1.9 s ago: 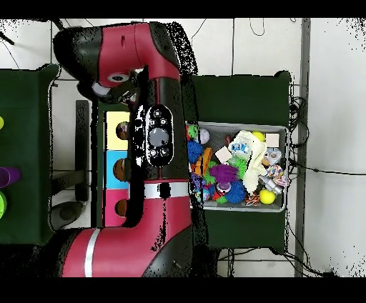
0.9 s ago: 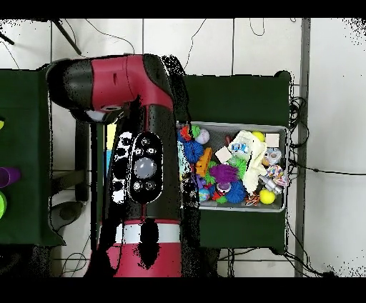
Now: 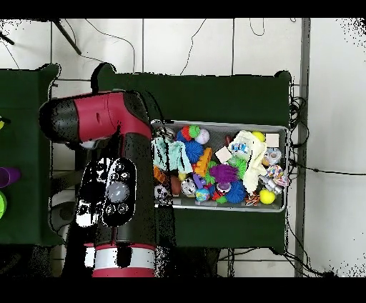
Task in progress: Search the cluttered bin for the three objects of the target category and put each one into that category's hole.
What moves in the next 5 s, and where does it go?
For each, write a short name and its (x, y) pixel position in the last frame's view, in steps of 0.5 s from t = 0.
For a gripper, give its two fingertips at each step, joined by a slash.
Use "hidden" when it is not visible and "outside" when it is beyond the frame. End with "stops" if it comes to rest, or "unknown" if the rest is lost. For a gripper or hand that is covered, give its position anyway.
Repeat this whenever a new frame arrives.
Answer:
gripper: (124, 128)/(124, 128) (126, 133)/(126, 133) (127, 135)/(127, 135) (127, 135)/(127, 135) (122, 137)/(122, 137) (121, 133)/(121, 133) (124, 131)/(124, 131) (125, 131)/(125, 131) (127, 131)/(127, 131) (132, 127)/(132, 127) (134, 127)/(134, 127)

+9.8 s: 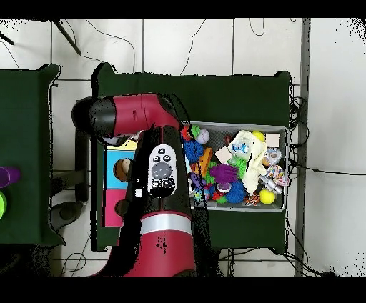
gripper: (134, 130)/(137, 132) (133, 128)/(144, 132) (135, 127)/(146, 131) (135, 124)/(146, 128) (138, 119)/(149, 124) (145, 115)/(157, 121) (182, 106)/(192, 112) (214, 110)/(223, 116) (217, 111)/(228, 118) (217, 104)/(227, 111) (236, 106)/(246, 114)

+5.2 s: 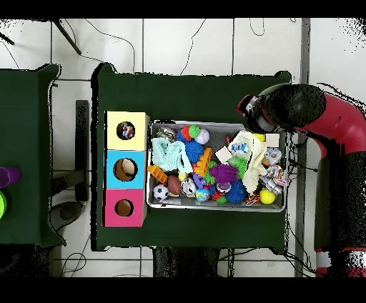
gripper: (244, 110)/(254, 117) (247, 111)/(257, 119) (246, 111)/(256, 119) (240, 115)/(251, 122) (239, 114)/(249, 121) (248, 115)/(258, 122) (253, 118)/(263, 126) (245, 128)/(254, 135) (247, 134)/(256, 141) (256, 136)/(265, 143) (259, 136)/(267, 143)

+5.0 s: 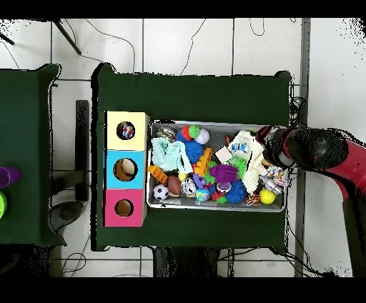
gripper: (259, 136)/(267, 143) (252, 138)/(261, 145) (251, 147)/(260, 153) (252, 159)/(260, 165) (254, 163)/(261, 170) (255, 165)/(261, 171) (255, 166)/(261, 173) (253, 167)/(260, 173) (257, 155)/(264, 162) (273, 141)/(280, 148) (279, 140)/(287, 146)

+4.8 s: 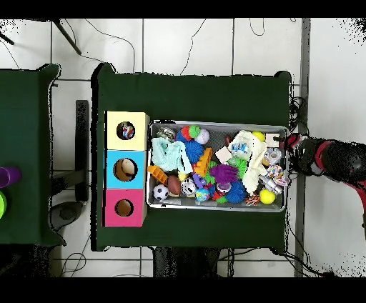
gripper: (280, 140)/(287, 147) (274, 142)/(282, 147) (266, 138)/(275, 143) (260, 141)/(268, 145) (267, 152)/(275, 157) (290, 167)/(298, 172) (286, 182)/(294, 186) (271, 186)/(280, 190) (261, 191)/(269, 194) (252, 197)/(260, 200) (250, 197)/(257, 199)

